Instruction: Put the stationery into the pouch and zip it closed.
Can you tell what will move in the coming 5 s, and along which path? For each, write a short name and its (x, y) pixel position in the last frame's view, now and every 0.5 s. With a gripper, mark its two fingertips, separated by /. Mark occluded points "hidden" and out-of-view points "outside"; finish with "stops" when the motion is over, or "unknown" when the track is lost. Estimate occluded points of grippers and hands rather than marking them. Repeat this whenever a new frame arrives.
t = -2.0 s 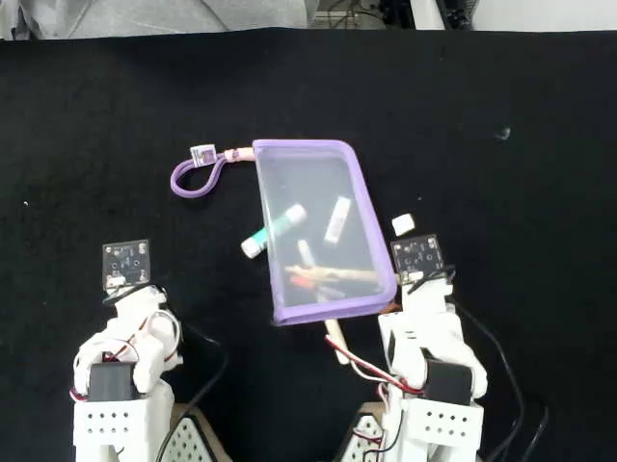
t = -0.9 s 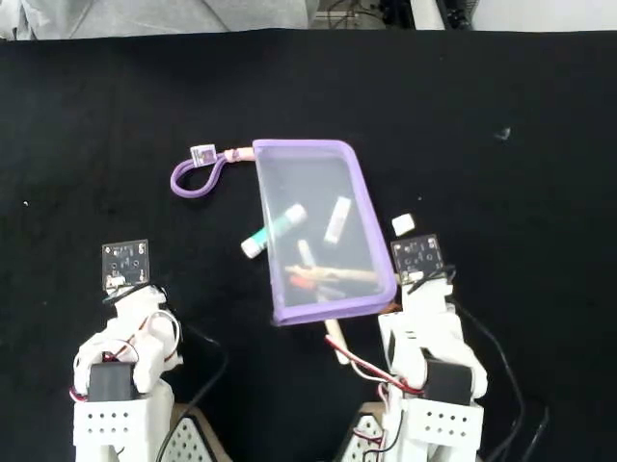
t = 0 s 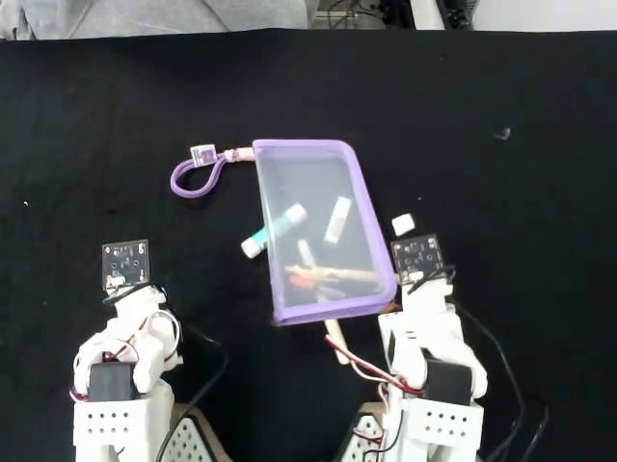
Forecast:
translucent purple zipper pouch: (321, 231) (321, 231) (321, 231) (321, 231) (322, 230) (325, 229) (331, 223) (336, 218) (338, 216) (338, 211) (337, 208)
left gripper: (148, 306)/(155, 306) (143, 300)/(154, 301) (143, 263)/(182, 259) (141, 234)/(194, 224) (170, 224)/(221, 206) (218, 224)/(263, 195) (196, 212)/(238, 182) (174, 199)/(212, 169) (166, 196)/(203, 166) (141, 185)/(175, 150) (130, 179)/(162, 144)
right gripper: (406, 293)/(414, 292) (406, 293)/(414, 292) (411, 294)/(419, 293) (413, 295)/(420, 294) (413, 295)/(420, 294) (413, 295)/(420, 294) (409, 293)/(426, 291) (406, 291)/(431, 288) (388, 298)/(411, 279) (353, 297)/(373, 265) (339, 293)/(357, 254)

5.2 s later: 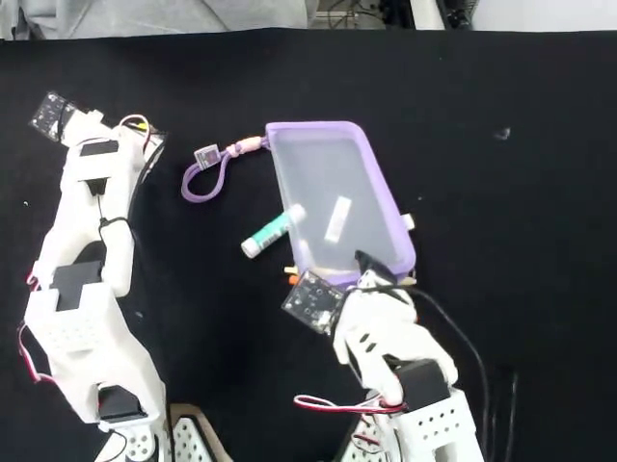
translucent purple zipper pouch: (337, 207) (334, 195) (332, 194) (325, 211) (326, 207) (328, 202) (327, 202) (327, 206) (327, 206) (317, 202) (304, 197)
long eraser in sleeve: (337, 219) (337, 219) (337, 219) (337, 219) (337, 219) (337, 219) (337, 219) (337, 219) (337, 219) (328, 220) (317, 221)
left gripper: (129, 178)/(161, 143) (127, 177)/(159, 142) (127, 177)/(159, 142) (127, 177)/(159, 142) (181, 204)/(228, 169) (223, 225)/(284, 189) (224, 219)/(289, 187) (230, 211)/(301, 188) (262, 228)/(332, 217) (275, 226)/(325, 220) (283, 219)/(309, 215)
right gripper: (338, 291)/(357, 251) (326, 264)/(334, 256) (326, 248)/(335, 239) (321, 264)/(329, 254) (321, 267)/(328, 258) (319, 270)/(327, 262) stops

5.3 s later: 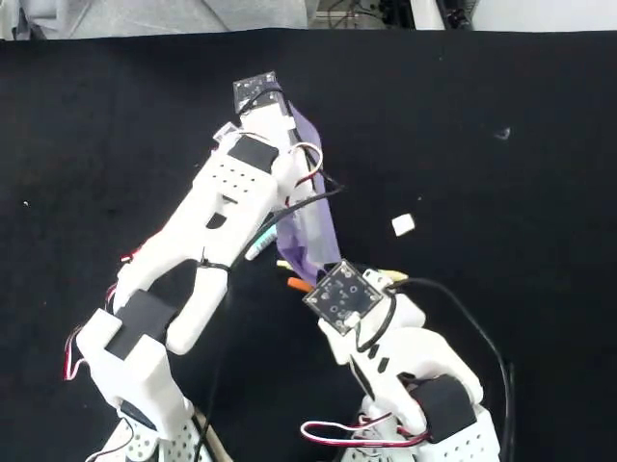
translucent purple zipper pouch: (297, 194) (259, 152) (222, 110) (165, 103) (104, 105) (147, 107) (208, 113) (256, 126) (299, 147) (327, 165) (294, 149)
green and white glue stick: (271, 230) (261, 232) (252, 234) (250, 235) (250, 235) (250, 235) (250, 235) (250, 235) hidden (250, 235) hidden
long eraser in sleeve: (310, 221) (295, 220) (279, 218) (276, 218) (276, 218) (276, 218) (276, 218) (276, 218) hidden hidden (276, 218)
left gripper: (288, 216)/(299, 213) (254, 159)/(267, 155) (219, 102)/(235, 97) (171, 109)/(187, 105) (120, 132)/(135, 129) (159, 149)/(173, 148) (208, 162)/(222, 163) (250, 179)/(264, 183) (283, 198)/(295, 204) (297, 209)/(308, 217) (254, 183)/(266, 191)
right gripper: (317, 272)/(325, 264) (317, 271)/(344, 247) (316, 269)/(363, 230) (326, 256)/(382, 217) (339, 239)/(403, 205) (371, 217)/(464, 179) (326, 151)/(416, 125) (317, 126)/(407, 88) (355, 96)/(459, 63) (322, 66)/(430, 44) (265, 55)/(357, 38)

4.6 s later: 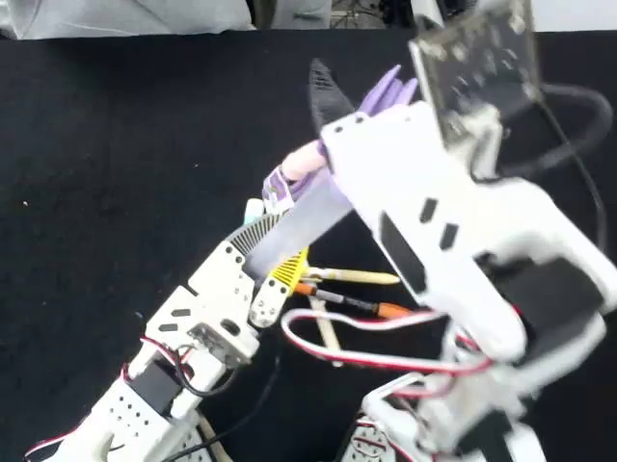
translucent purple zipper pouch: (333, 168) (287, 149) (249, 147) (225, 171) (230, 174) (234, 170) (214, 154) (195, 146) (212, 152) stops
left gripper: (300, 211)/(310, 219) (246, 179)/(259, 186) (210, 160)/(224, 166) (204, 167)/(217, 173) (208, 166)/(221, 172) (211, 166)/(225, 171) (193, 164)/(206, 169) (188, 166)/(202, 170) (203, 170)/(217, 175) stops
right gripper: (315, 60)/(424, 40) (249, 68)/(333, 46) (166, 134)/(214, 82) (129, 216)/(155, 144) (121, 219)/(147, 141) (250, 178)/(302, 73) (281, 235)/(326, 134) (243, 286)/(290, 193) (209, 272)/(267, 197) (218, 251)/(282, 176) (203, 248)/(265, 186)

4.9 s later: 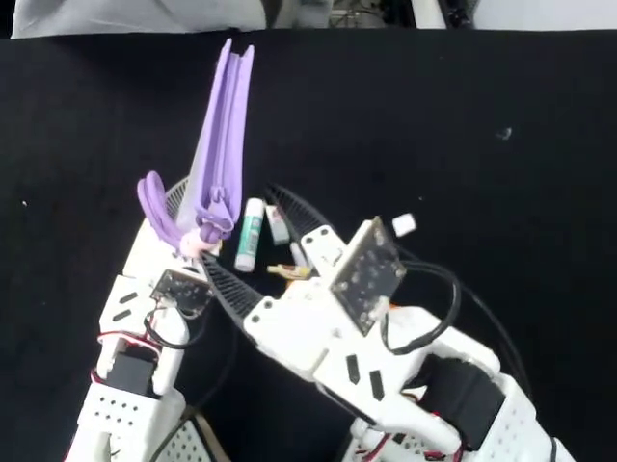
translucent purple zipper pouch: (215, 151) (216, 150) (217, 149) (229, 150) (233, 151) (258, 154) (261, 144) (264, 144) (273, 145) (281, 145) (329, 153)
left gripper: (205, 170)/(219, 175) (205, 171)/(219, 176) (205, 171)/(219, 176) (211, 172)/(225, 177) (215, 173)/(228, 178) (228, 177)/(240, 183) (228, 177)/(240, 183) (229, 178)/(241, 184) (213, 175)/(245, 191) (196, 172)/(249, 197) (187, 179)/(244, 196)
right gripper: (201, 251)/(266, 185) (214, 237)/(260, 191) (227, 222)/(255, 197) (271, 205)/(293, 183) (287, 163)/(302, 142) (330, 37)/(347, 13) (330, 19)/(343, 3) (339, 13)/(353, 0) (371, 37)/(385, 22) (402, 60)/(416, 43) (455, 65)/(469, 50)

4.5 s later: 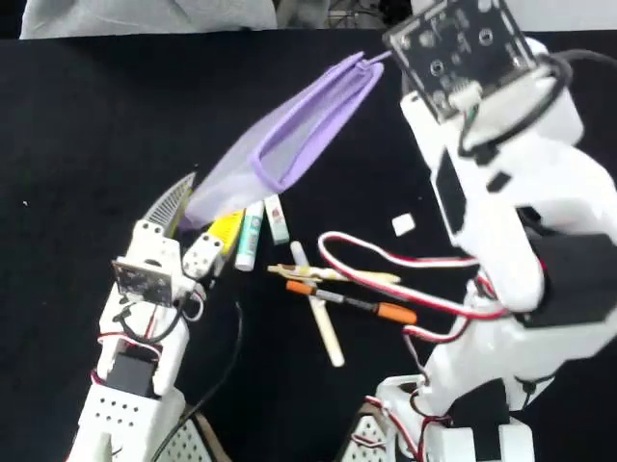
translucent purple zipper pouch: (281, 145) (329, 153) (377, 160) (425, 165) (475, 162) (525, 159) (474, 131) (439, 166) (472, 197) (505, 173) (455, 141)
left gripper: (196, 172)/(249, 197) (187, 179)/(244, 196) (178, 185)/(239, 195) (172, 191)/(235, 194) stops
right gripper: (402, 60)/(416, 43) (455, 65)/(469, 50) (507, 70)/(523, 56) (554, 72)/(569, 60) (576, 64)/(590, 54) (599, 55)/(612, 47) (517, 51)/(531, 44) (512, 80)/(527, 72) (552, 111)/(566, 103) (592, 115)/(605, 110) (507, 67)/(522, 60)

